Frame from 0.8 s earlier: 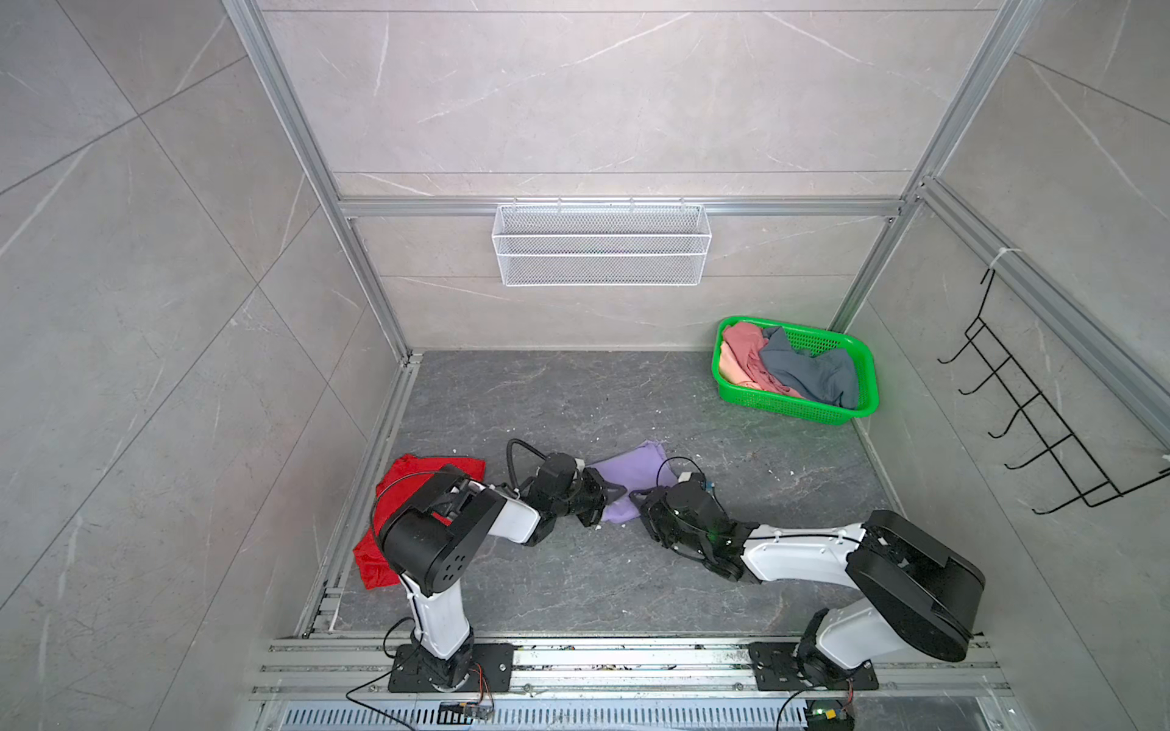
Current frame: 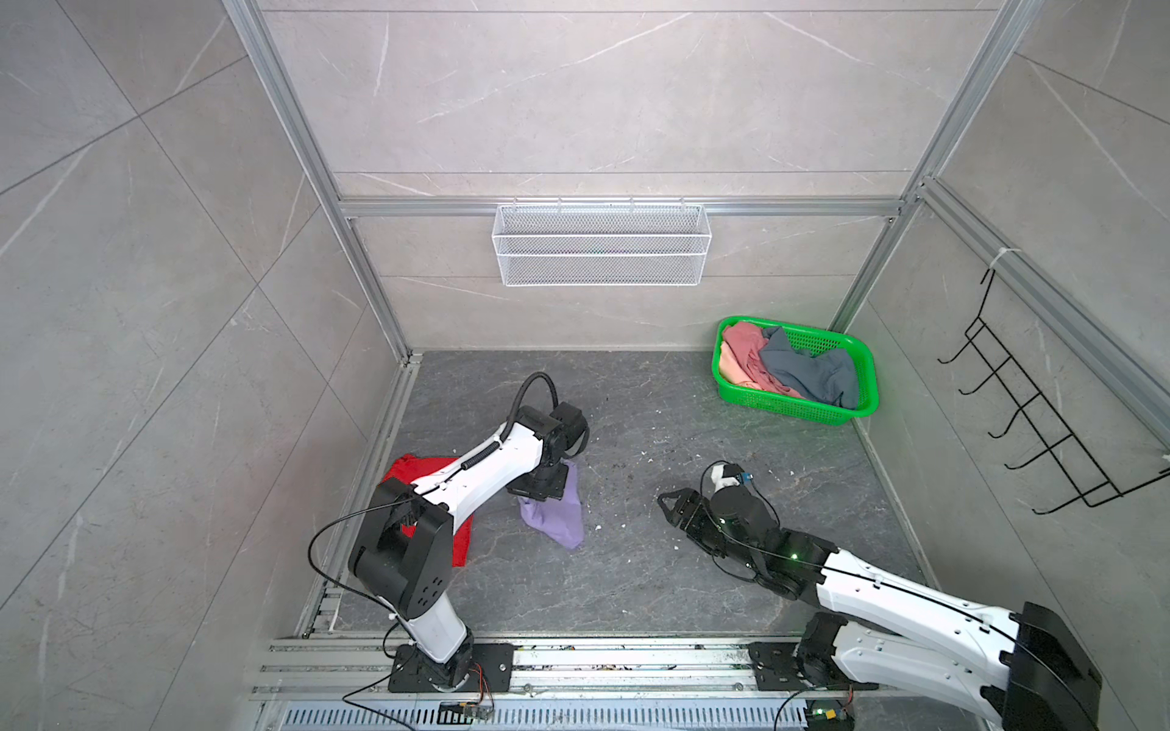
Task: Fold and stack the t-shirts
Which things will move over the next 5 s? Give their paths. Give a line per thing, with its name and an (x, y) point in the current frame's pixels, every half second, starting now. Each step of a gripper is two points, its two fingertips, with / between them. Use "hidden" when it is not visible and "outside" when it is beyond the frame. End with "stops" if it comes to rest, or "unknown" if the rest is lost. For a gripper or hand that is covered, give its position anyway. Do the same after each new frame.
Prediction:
purple folded t-shirt: (554, 506) (517, 510) (481, 515) (455, 515) (436, 513) (422, 512) stops
robot's left gripper: (531, 494)/(534, 494) (472, 489)/(475, 490) (461, 496)/(464, 497) (438, 495)/(441, 495) (392, 503)/(426, 505) (359, 498)/(406, 493) (420, 463)/(464, 441) (426, 469)/(471, 457) (429, 473)/(474, 464) (439, 470)/(482, 463) (436, 463)/(480, 456)
robot's right gripper: (659, 498)/(682, 516) (676, 458)/(708, 471) (687, 454)/(722, 467) (672, 458)/(707, 470) (676, 449)/(709, 463) (690, 445)/(723, 461) (737, 430)/(786, 448) (778, 440)/(836, 454) (773, 459)/(827, 472) (755, 456)/(805, 465) (749, 446)/(796, 451)

